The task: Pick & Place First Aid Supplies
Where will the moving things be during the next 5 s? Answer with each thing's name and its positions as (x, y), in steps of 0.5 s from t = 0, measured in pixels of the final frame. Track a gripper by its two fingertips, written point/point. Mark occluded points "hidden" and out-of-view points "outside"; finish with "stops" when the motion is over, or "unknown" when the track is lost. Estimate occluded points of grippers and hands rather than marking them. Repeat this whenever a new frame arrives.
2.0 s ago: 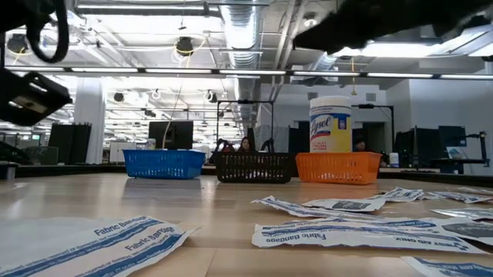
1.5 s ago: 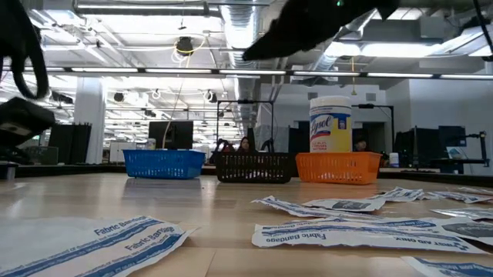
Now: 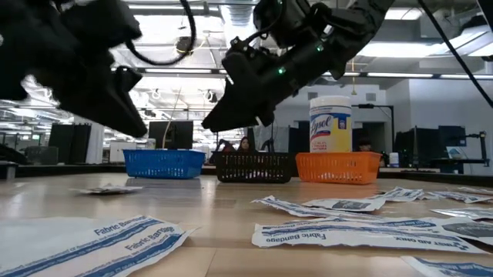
small square wipe packet: (106, 189) (109, 188) (112, 187) (116, 186) (117, 187) (119, 187) (138, 150) (171, 84) (183, 66) (183, 70) (183, 71)
robot's left gripper: (143, 132)/(141, 133) (115, 169)/(104, 171) (113, 186)/(107, 187) (130, 181)/(130, 181) (139, 174)/(137, 175) (131, 187)/(122, 191) (136, 182)/(135, 183) (189, 53)/(189, 53) (195, 64)/(195, 64) stops
robot's right gripper: (203, 123)/(210, 127) (199, 114)/(206, 118) (199, 113)/(205, 117) (199, 113)/(205, 117) (199, 113)/(205, 116) (199, 113)/(205, 117) (199, 112)/(205, 116) (186, 85)/(192, 91) (185, 75)/(192, 82) stops

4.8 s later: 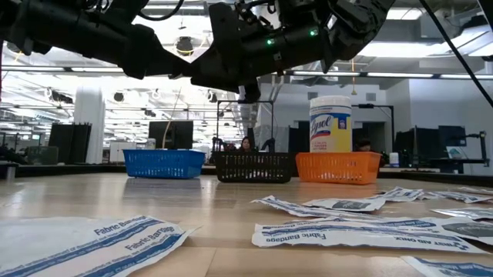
small square wipe packet: (183, 72) (183, 71) (184, 72) (184, 72) (184, 74) (186, 75) (187, 74) (191, 80) (197, 90) (199, 88) (197, 76)
robot's left gripper: (192, 67)/(192, 68) (194, 65)/(195, 65) (194, 65)/(195, 65) (194, 65)/(195, 65) (193, 67)/(193, 68) (194, 66)/(194, 67) (195, 65)/(195, 65) (194, 66)/(194, 66) (194, 66)/(195, 67) (195, 70)/(194, 67) (190, 78)/(183, 72)
robot's right gripper: (184, 72)/(191, 80) (184, 72)/(191, 80) (185, 75)/(192, 83) (184, 73)/(191, 82) (184, 71)/(190, 80) (190, 82)/(196, 90) (190, 82)/(194, 86) (190, 79)/(191, 80) (193, 91)/(194, 91) (213, 94)/(213, 94) (210, 87)/(210, 87)

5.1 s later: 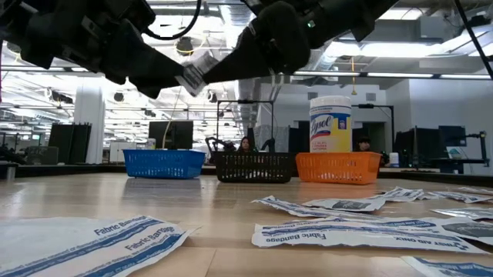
small square wipe packet: (197, 74) (196, 76) (196, 76) (198, 81) (199, 84) (201, 88) (207, 101) (200, 91) stops
robot's left gripper: (188, 78)/(181, 70) (195, 72)/(190, 66) (199, 74)/(196, 70) (201, 76)/(201, 76) (201, 81)/(201, 79) (202, 77)/(201, 75) (202, 73)/(196, 67) (207, 81)/(201, 73) (215, 85)/(213, 83) (216, 77)/(215, 75) (216, 77)/(215, 77)
robot's right gripper: (205, 79)/(205, 79) (202, 76)/(202, 76) (204, 82)/(204, 82) (206, 87)/(206, 87) (207, 89)/(207, 89) (211, 95)/(211, 95) (217, 105)/(217, 105) (208, 92)/(208, 92) (208, 91)/(208, 91) (210, 94)/(210, 94) (211, 95)/(211, 95)

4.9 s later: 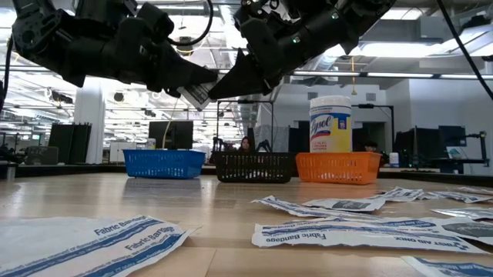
small square wipe packet: (200, 89) (199, 89) (199, 89) (203, 92) (219, 104) (236, 116) (247, 150) (251, 169) stops
robot's left gripper: (216, 77)/(215, 77) (215, 77)/(215, 77) (215, 78)/(215, 78) (216, 77)/(215, 77) (217, 82)/(216, 80) (218, 80)/(217, 78) (218, 82)/(218, 80) (218, 82)/(218, 80) (204, 72)/(200, 67) (58, 118)/(42, 111) outside
robot's right gripper: (211, 95)/(211, 95) (211, 95)/(211, 95) (208, 91)/(209, 92) (208, 92)/(209, 93) (212, 98)/(213, 98) (241, 119)/(241, 119) (260, 136)/(262, 137) stops

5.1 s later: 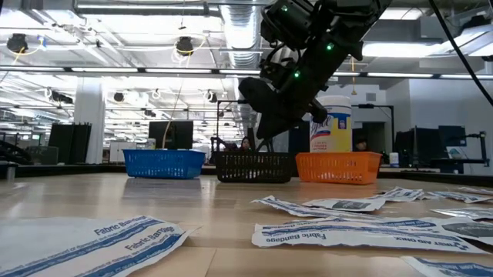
blue-striped wrapped bandage: hidden (68, 192) (71, 192) (78, 190) (104, 186) (152, 147) (172, 137) (167, 162) (166, 167) stops
robot's left gripper: outside (102, 171)/(99, 173) (121, 153)/(112, 153) (124, 182)/(109, 186) (116, 192)/(115, 192) (177, 117)/(177, 118) (170, 132)/(171, 132) (172, 133)/(175, 136) (194, 83)/(194, 80) (176, 72)/(168, 64) (175, 94)/(167, 87)
robot's right gripper: (258, 137)/(263, 137) (258, 136)/(263, 137) (258, 136)/(263, 137) (258, 136)/(263, 137) (258, 136)/(263, 137) (258, 136)/(263, 137) (257, 136)/(262, 136) (252, 136)/(256, 136) (261, 44)/(262, 47) (269, 93)/(265, 96) (273, 106)/(266, 110)

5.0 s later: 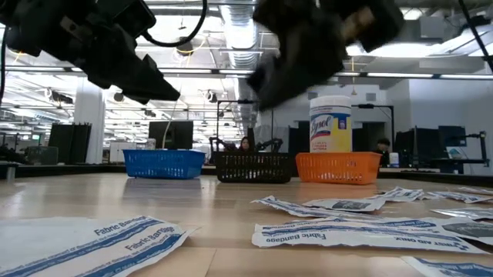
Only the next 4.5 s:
white wrapped bandage: (45, 233) (45, 233) (45, 233) (45, 233) (44, 234) (44, 236) (43, 239) (84, 218) (125, 198) (145, 191)
robot's left gripper: (175, 94)/(167, 87) (174, 100)/(166, 93) (95, 84)/(60, 59) (3, 213)/outside (73, 218)/(47, 224) (84, 126)/(37, 113) (67, 219)/(7, 219) (161, 188)/(147, 196) (163, 134)/(156, 133) (151, 176)/(144, 178)
robot's right gripper: (273, 106)/(266, 110) (279, 93)/(269, 97) (270, 131)/(261, 133) (276, 144)/(269, 145) (273, 147)/(266, 148) (273, 146)/(266, 148) (273, 147)/(267, 148) (273, 146)/(267, 148) (271, 144)/(264, 146) (265, 141)/(259, 143)

